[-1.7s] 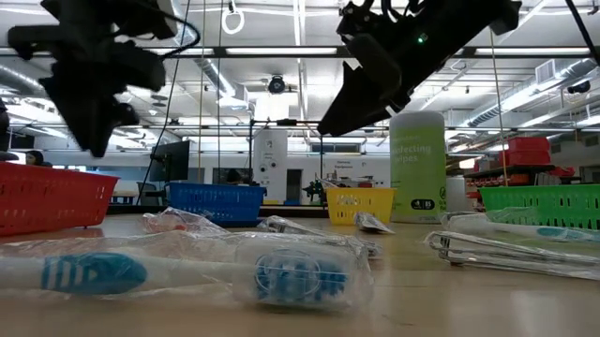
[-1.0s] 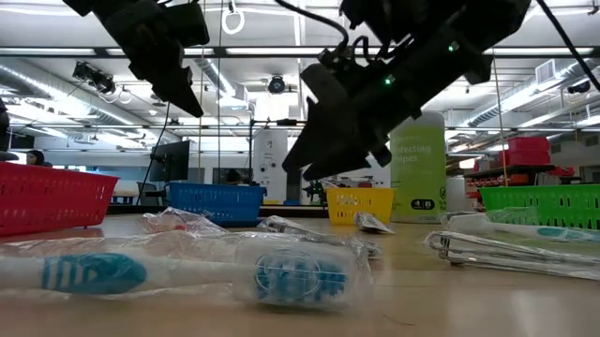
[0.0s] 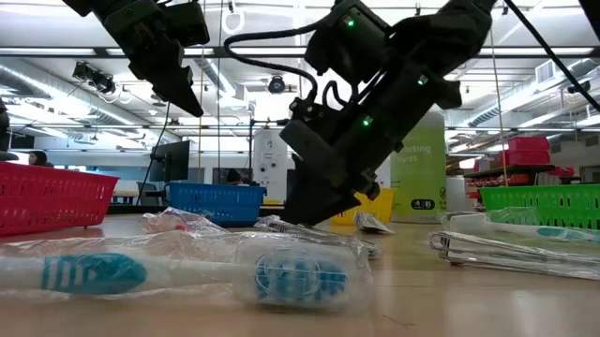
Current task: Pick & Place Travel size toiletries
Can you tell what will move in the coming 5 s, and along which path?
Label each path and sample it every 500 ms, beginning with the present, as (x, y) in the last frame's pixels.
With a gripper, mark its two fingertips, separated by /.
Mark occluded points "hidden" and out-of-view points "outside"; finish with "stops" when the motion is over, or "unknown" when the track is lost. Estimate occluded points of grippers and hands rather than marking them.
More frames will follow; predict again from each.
wrapped metal nail clipper: (288, 227) (280, 202) (272, 177) (265, 160) (262, 159) (250, 152) hidden hidden hidden hidden hidden
robot's left gripper: (201, 114)/(198, 109) (205, 118)/(200, 113) (248, 140)/(236, 137) (254, 163)/(244, 162) (250, 163)/(246, 163) (244, 166)/(243, 166) (204, 151)/(206, 152) (202, 196)/(205, 198) (212, 190)/(218, 193) (241, 124)/(245, 119) (235, 119)/(234, 112)
robot's right gripper: (285, 229)/(298, 229) (295, 229)/(298, 229) (277, 176)/(279, 177) (262, 159)/(264, 160) (260, 157)/(263, 159) (279, 162)/(287, 163) (309, 123)/(320, 123) (310, 129)/(318, 131) (308, 128)/(317, 130) (310, 133)/(319, 137) (333, 158)/(340, 163)

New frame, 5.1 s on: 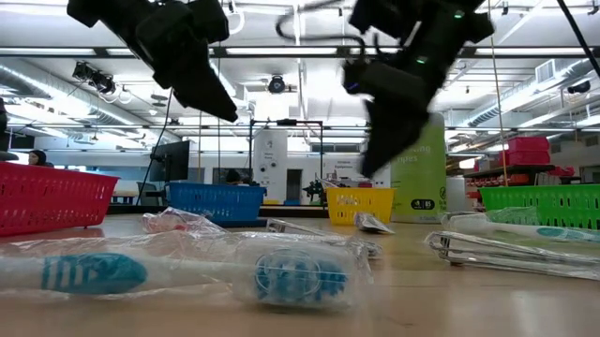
wrapped white and teal toothbrush: (527, 229) (527, 229) (527, 229) (438, 168) (376, 149) (353, 168) (357, 186) (359, 194) stops
robot's right gripper: (367, 176)/(372, 179) (483, 223)/(491, 221) (488, 246)/(491, 243) (432, 195)/(433, 195) (326, 79)/(328, 80) (336, 159)/(338, 159) (337, 178)/(348, 179) (317, 127)/(330, 133) (352, 130)/(358, 145) stops

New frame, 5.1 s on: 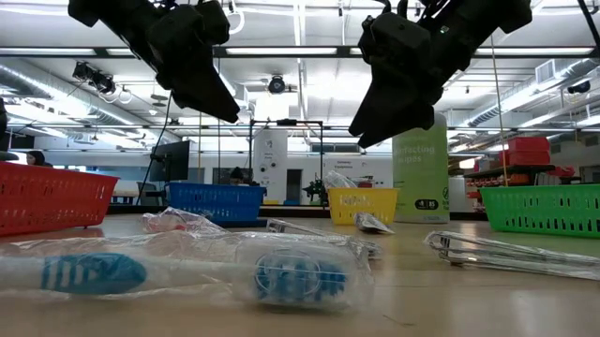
dark blue disposable razor: (234, 224) (234, 224) (234, 224) (234, 224) (239, 221) (259, 210) (279, 175) (290, 169) (316, 165) (348, 158) (502, 128)
robot's left gripper: (236, 119)/(237, 111) (253, 164)/(254, 164) (247, 210)/(250, 209) (238, 225)/(239, 226) (241, 230)/(241, 230) (264, 217)/(263, 216) (297, 178)/(297, 177) (301, 172)/(300, 171) (302, 172)/(302, 171) (304, 171)/(304, 170) (317, 157)/(319, 155)
robot's right gripper: (352, 134)/(360, 145) (337, 125)/(346, 136) (336, 124)/(345, 136) (338, 125)/(346, 136) (338, 125)/(346, 136) (321, 156)/(326, 163) (316, 172)/(320, 177) (317, 174)/(318, 176) (320, 178)/(320, 178) (363, 174)/(364, 175) (526, 120)/(527, 122)

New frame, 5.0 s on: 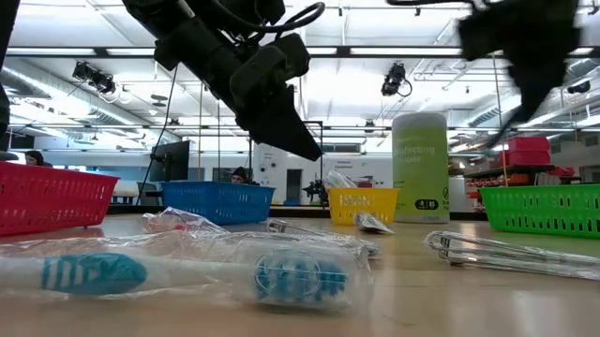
dark blue disposable razor: (502, 128) (556, 142) hidden hidden hidden hidden hidden hidden hidden hidden hidden
wrapped red-capped toothpaste tube: (373, 223) (373, 223) (373, 223) (373, 223) (373, 223) (373, 223) (373, 223) (373, 223) (370, 221) (367, 212) (363, 204)
robot's left gripper: (317, 157)/(319, 155) (321, 154)/(322, 152) (321, 154)/(322, 152) (321, 154)/(322, 151) (314, 158)/(313, 156) (313, 159)/(313, 154) (294, 170)/(297, 167) (246, 109)/(247, 106) (247, 106)/(247, 103) stops
robot's right gripper: (526, 120)/(527, 122) (574, 142)/(576, 142) (556, 170)/(563, 167) (427, 97)/(433, 109) (399, 109)/(401, 124) (403, 130)/(407, 143) (335, 110)/(341, 126) (338, 167)/(360, 177) (346, 198)/(368, 204) (348, 227)/(368, 230) (353, 221)/(360, 222)

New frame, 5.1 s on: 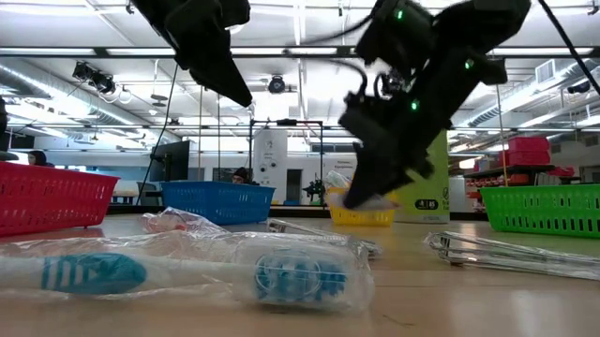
wrapped red-capped toothpaste tube: (362, 202) (319, 147) (286, 103) (285, 100) (284, 98) (270, 113) (186, 144) (88, 136) (53, 139) (55, 143) (51, 136)
robot's left gripper: (249, 104)/(250, 100) (256, 86)/(249, 81) (256, 85)/(250, 81) (256, 85)/(250, 81) (254, 84)/(250, 81) (240, 99)/(236, 96) (165, 122)/(164, 119) (61, 98)/(61, 95) (30, 109)/(29, 109) (6, 125)/(5, 127) (8, 84)/(7, 82)
robot's right gripper: (346, 206)/(351, 207) (286, 133)/(288, 137) (267, 97)/(270, 104) (265, 91)/(268, 98) (264, 90)/(267, 97) (262, 84)/(268, 99) (277, 76)/(285, 85) (282, 84)/(290, 85) (284, 91)/(294, 95) stops

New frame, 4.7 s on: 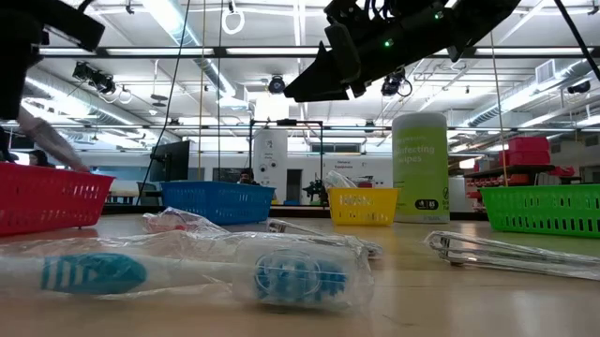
wrapped metal nail clipper: (324, 240) (324, 240) (324, 240) (324, 240) (324, 240) (324, 240) (324, 240) (324, 239) (318, 230) (293, 197) (268, 164)
robot's left gripper: (8, 118)/(6, 119) outside outside (29, 118)/(24, 125) (141, 48)/(132, 35) (221, 68)/(201, 45) (263, 137)/(251, 128) (281, 117)/(274, 106) (282, 117)/(275, 105) (273, 132)/(266, 121) (267, 147)/(261, 139)
robot's right gripper: (285, 93)/(294, 98) (285, 94)/(295, 99) (285, 94)/(294, 98) (283, 90)/(290, 95) (278, 77)/(284, 87) (287, 96)/(295, 111) (330, 122)/(332, 144) (319, 218)/(325, 224) (342, 258)/(342, 251) (317, 202)/(318, 199) (271, 160)/(273, 159)

